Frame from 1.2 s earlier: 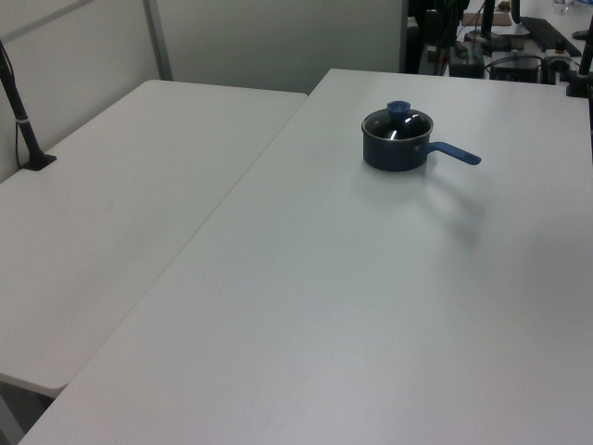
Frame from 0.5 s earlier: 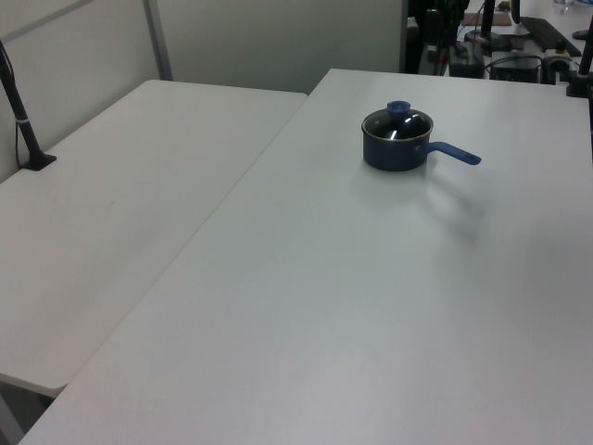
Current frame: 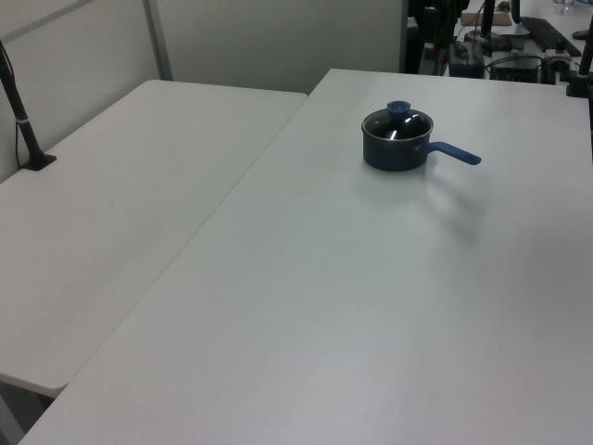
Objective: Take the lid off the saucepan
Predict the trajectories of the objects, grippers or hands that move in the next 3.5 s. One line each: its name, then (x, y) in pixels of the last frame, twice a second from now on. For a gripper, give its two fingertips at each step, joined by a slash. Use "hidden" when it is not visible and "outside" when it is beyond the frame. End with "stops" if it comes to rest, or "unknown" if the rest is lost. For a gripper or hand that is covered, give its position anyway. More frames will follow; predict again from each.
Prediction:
glass lid with blue knob: (397, 123) (397, 123) (397, 123) (397, 119) (415, 96) (462, 105) (476, 118) (474, 131)
robot gripper: (428, 58)/(442, 49) (395, 89)/(411, 74) (390, 117)/(403, 106) (391, 113)/(403, 104) (413, 92)/(420, 82) (459, 100)/(466, 91) (473, 115)/(480, 105) (473, 129)/(478, 119)

